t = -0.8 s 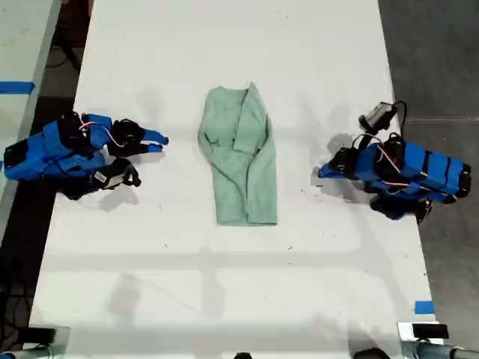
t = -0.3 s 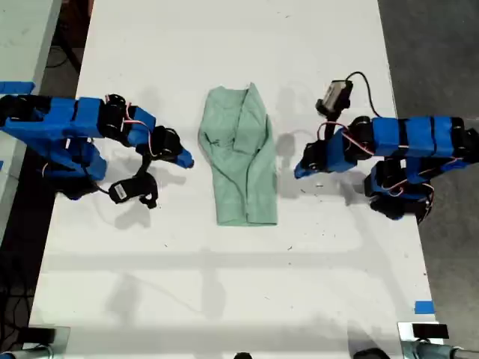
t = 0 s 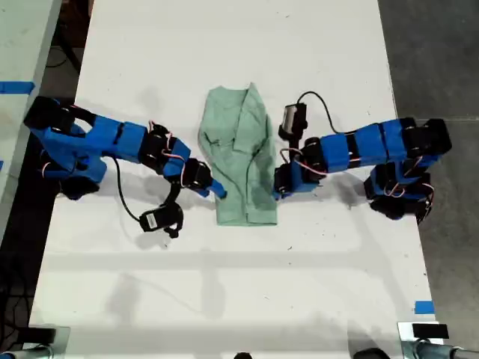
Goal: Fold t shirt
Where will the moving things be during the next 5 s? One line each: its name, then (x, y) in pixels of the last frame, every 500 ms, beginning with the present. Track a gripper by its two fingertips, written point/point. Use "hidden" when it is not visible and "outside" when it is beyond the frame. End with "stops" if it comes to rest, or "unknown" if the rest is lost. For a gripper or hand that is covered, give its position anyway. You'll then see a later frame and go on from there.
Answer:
green t-shirt: (240, 155) (240, 155) (240, 162) (241, 164) (243, 149) (244, 143) stops
robot's left gripper: (214, 194)/(222, 194) (221, 222)/(233, 225) (226, 224)/(227, 224) (223, 203)/(224, 203) (222, 119)/(223, 119) (203, 94)/(215, 89) (161, 126)/(161, 125) (159, 182)/(159, 182) (165, 177)/(167, 176) stops
robot's right gripper: (277, 191)/(279, 191) (281, 209)/(297, 208) (271, 218)/(274, 218) (258, 199)/(261, 199) (270, 133)/(273, 134) (298, 116)/(319, 124) (324, 143)/(324, 143) (324, 175)/(325, 175) (324, 177)/(324, 177) (324, 177)/(324, 178) (322, 181)/(330, 183)

